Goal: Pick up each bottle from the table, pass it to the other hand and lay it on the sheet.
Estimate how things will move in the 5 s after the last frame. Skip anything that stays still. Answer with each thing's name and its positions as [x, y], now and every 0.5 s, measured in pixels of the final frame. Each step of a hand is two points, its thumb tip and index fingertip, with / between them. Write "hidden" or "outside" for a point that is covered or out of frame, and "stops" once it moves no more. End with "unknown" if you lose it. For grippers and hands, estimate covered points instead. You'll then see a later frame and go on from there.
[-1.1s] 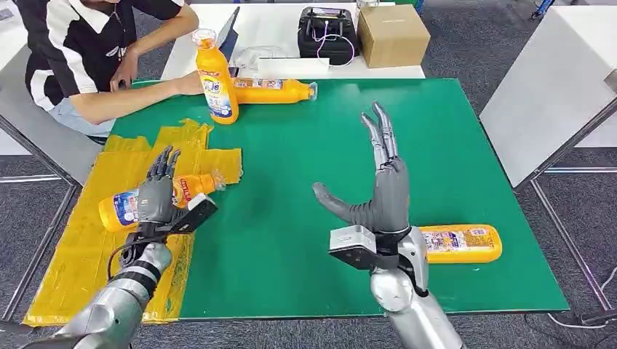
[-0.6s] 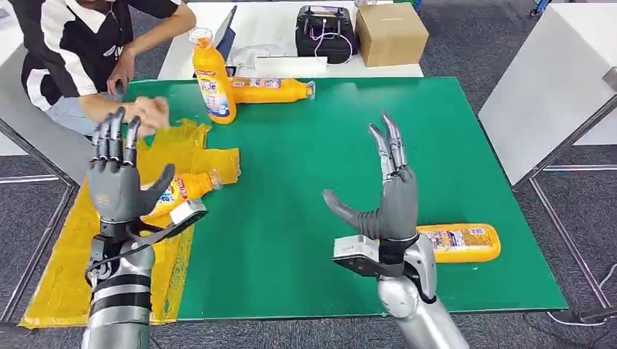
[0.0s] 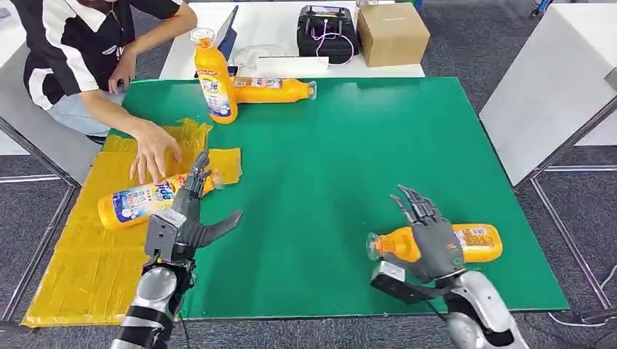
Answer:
orange detergent bottle: [158, 199] [155, 191] [156, 190] [154, 183] [152, 175] [152, 152] [168, 72] [188, 51] [198, 52] [204, 53] [203, 54]
orange detergent bottle: [437, 244] [437, 244] [437, 244] [432, 237] [427, 231] [415, 225] [389, 215] [352, 206] [312, 198] [283, 196] [271, 202]
left robot hand: [241, 213]/[206, 150] [251, 222]/[226, 163] [260, 220]/[238, 161] [267, 219]/[246, 160] [273, 219]/[253, 159] [279, 219]/[259, 159] [282, 221]/[263, 162] [288, 225]/[267, 167] [294, 230]/[271, 175] [297, 234]/[275, 179] [296, 234]/[280, 178]
right robot hand: [383, 255]/[391, 196] [445, 265]/[450, 204] [461, 258]/[469, 202] [454, 254]/[461, 204] [448, 249]/[453, 205] [436, 242]/[443, 207] [413, 235]/[420, 200] [379, 232]/[386, 193] [339, 232]/[345, 189] [309, 235]/[316, 191] [294, 242]/[304, 201]
human hand on the left: [179, 160]/[163, 180] [177, 161]/[167, 171] [174, 163]/[167, 175] [173, 159]/[166, 173] [171, 155]/[166, 171] [164, 128]/[159, 152] [157, 67]/[172, 75] [183, 50]/[195, 56] [187, 50]/[198, 58] [191, 54]/[204, 64] [198, 64]/[211, 74]

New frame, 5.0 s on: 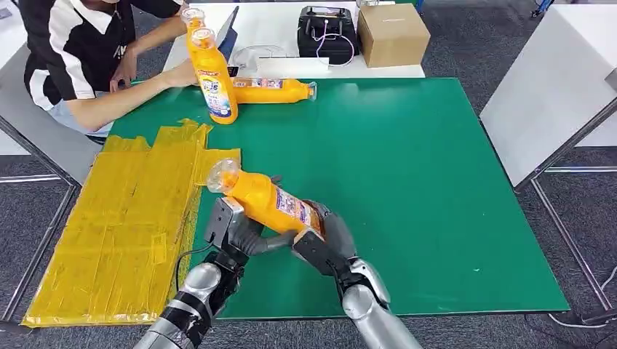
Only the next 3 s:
orange detergent bottle: [271, 202] [270, 203] [269, 204] [252, 190] [168, 197] [164, 192] [162, 189]
left robot hand: [296, 234]/[280, 178] [294, 230]/[282, 182] [292, 227]/[283, 185] [255, 211]/[247, 166] [186, 210]/[177, 178] [183, 206]/[174, 169] [181, 203]/[172, 163]
right robot hand: [294, 242]/[304, 201] [288, 246]/[302, 200] [281, 250]/[300, 198] [296, 233]/[327, 178] [310, 226]/[351, 166] stops

